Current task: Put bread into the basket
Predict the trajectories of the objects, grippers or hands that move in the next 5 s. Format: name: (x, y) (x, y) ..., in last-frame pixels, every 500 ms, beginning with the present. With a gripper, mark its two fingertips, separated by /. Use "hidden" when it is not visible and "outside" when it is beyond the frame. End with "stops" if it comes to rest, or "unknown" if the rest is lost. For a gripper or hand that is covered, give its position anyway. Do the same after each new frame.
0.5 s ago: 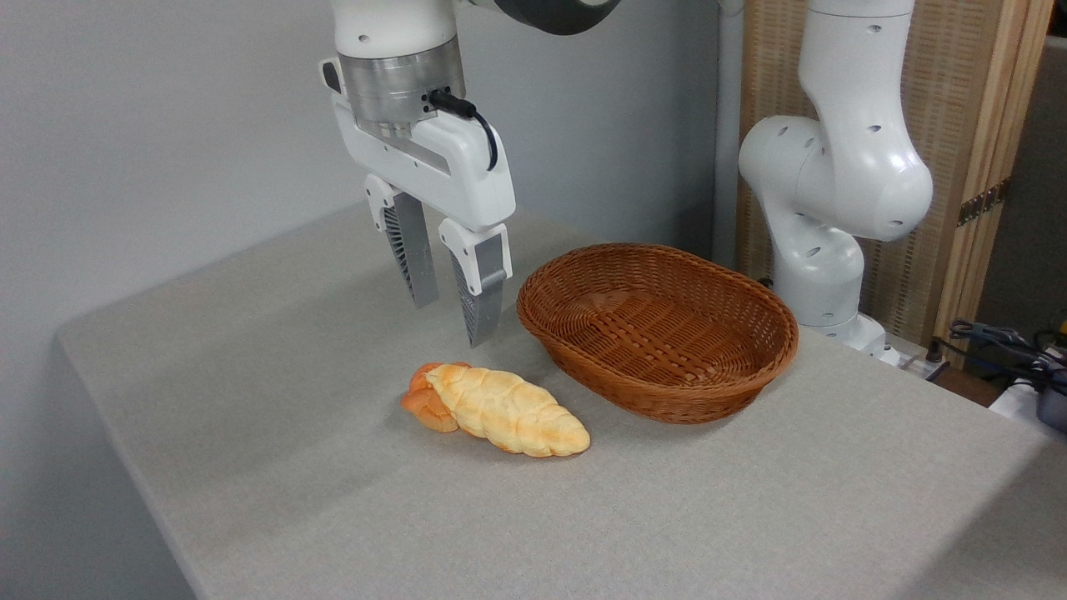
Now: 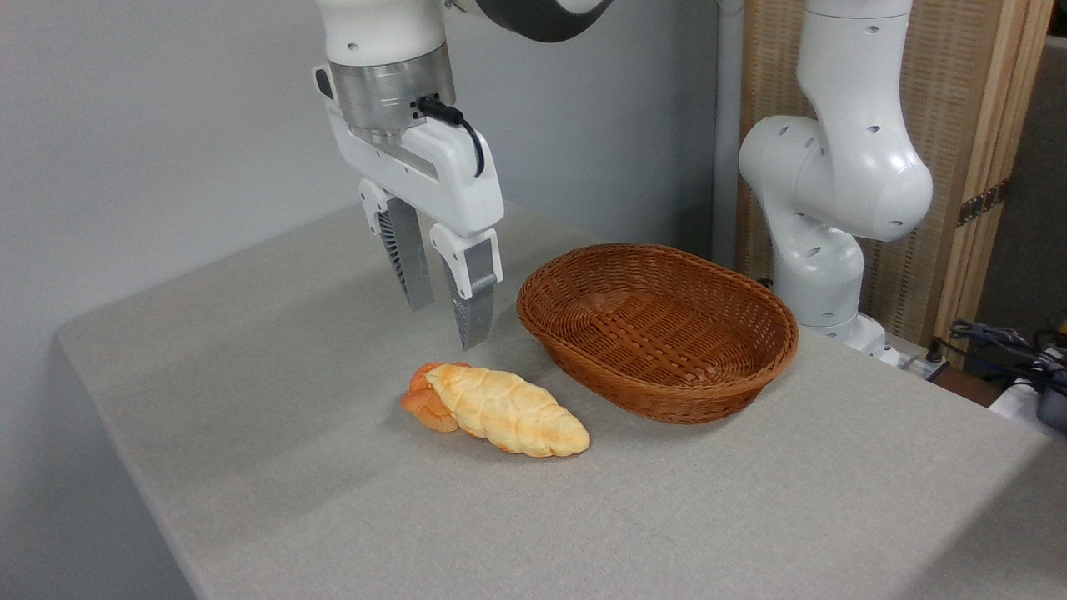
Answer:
long pale yellow bread: (509, 412) (509, 412) (509, 412) (509, 412) (509, 412) (510, 413) (512, 414) (514, 417) (539, 351) (565, 285) (570, 237)
robot gripper: (420, 307)/(472, 345) (441, 318)/(473, 363) (463, 329)/(473, 381) (482, 352)/(475, 409) (500, 377)/(477, 440) (500, 380)/(478, 438) (500, 383)/(479, 436) (500, 387)/(483, 430) (522, 321)/(506, 360) (544, 255)/(529, 291) (551, 218)/(546, 250)

